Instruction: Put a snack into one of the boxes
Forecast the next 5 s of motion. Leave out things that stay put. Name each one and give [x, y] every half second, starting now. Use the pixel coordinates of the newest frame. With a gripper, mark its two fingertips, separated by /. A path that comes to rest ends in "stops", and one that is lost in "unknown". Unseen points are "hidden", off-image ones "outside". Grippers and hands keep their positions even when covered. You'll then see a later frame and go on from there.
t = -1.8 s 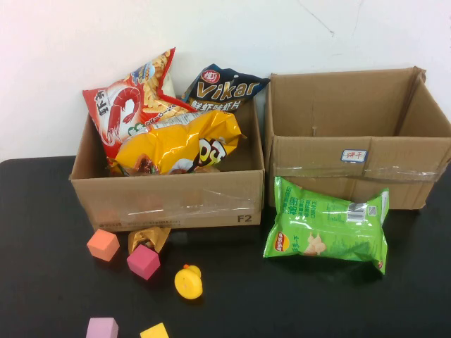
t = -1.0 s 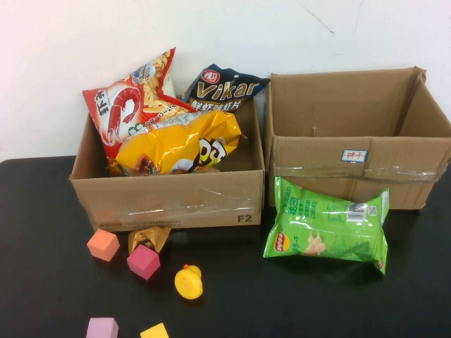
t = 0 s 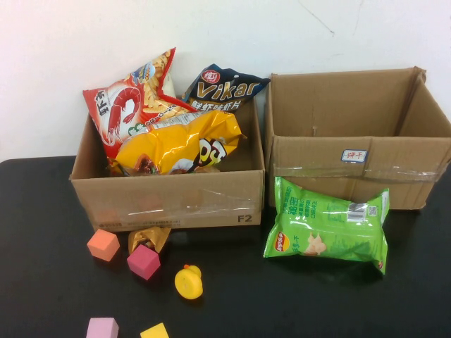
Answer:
green chip bag: [328, 225] [328, 225] [328, 225] [328, 226] [327, 226] [325, 227] [320, 228] [319, 228] [321, 223] [321, 212] [321, 202]
robot's right gripper: outside outside outside outside [355, 216]/[392, 217] [350, 218]/[365, 219] [353, 220]/[354, 220] [345, 225]/[364, 227] [340, 229]/[360, 234] [341, 235]/[342, 235] [347, 191]/[348, 191]

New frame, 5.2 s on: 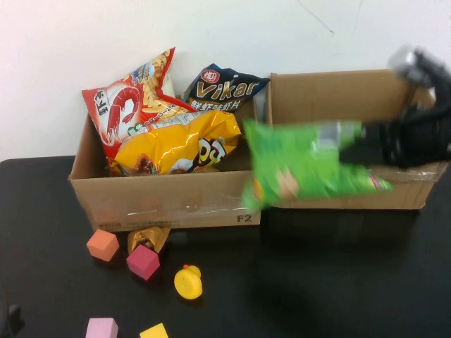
green chip bag: [311, 163] [217, 27] [204, 92] stops
small golden snack packet: [149, 239] [149, 239] [149, 239] [149, 239] [149, 239] [149, 239] [150, 239] [156, 236] [167, 235] [209, 227] [255, 213]
magenta cube: [143, 262] [143, 262] [143, 262] [143, 262] hidden hidden hidden hidden [152, 278] [157, 280] [158, 280]
robot's left gripper: outside outside outside outside [11, 211]/[11, 211] [106, 179]/[111, 180] [126, 229]/[171, 228] [140, 221]/[181, 222] [164, 221]/[171, 221] [199, 213]/[202, 214] [297, 119]/[299, 120]
robot's right gripper: [341, 155]/[342, 155] [262, 24]/[263, 24] [208, 63]/[232, 66] outside [340, 28]/[342, 27] [403, 184]/[404, 184] [439, 204]/[440, 204] [445, 219]/[446, 219] [446, 226]/[447, 226] [447, 230]/[447, 230] [446, 221]/[446, 221]

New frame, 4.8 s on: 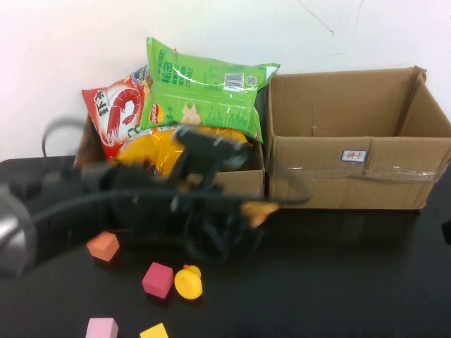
robot's left gripper: [255, 198]/[257, 199] [346, 15]/[352, 16] [309, 45]/[341, 55] outside outside outside [25, 306]/[25, 306] [10, 332]/[10, 332] outside outside outside
robot's right gripper: [446, 225]/[447, 224] [446, 220]/[446, 220] [446, 217]/[446, 217] outside outside [424, 226]/[424, 226] [418, 233]/[418, 233] stops

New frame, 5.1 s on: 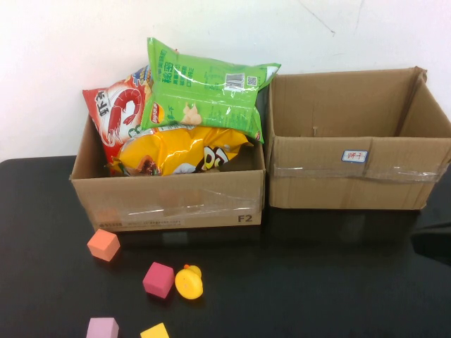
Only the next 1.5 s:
robot's right gripper: [413, 233]/[413, 233] outside outside outside

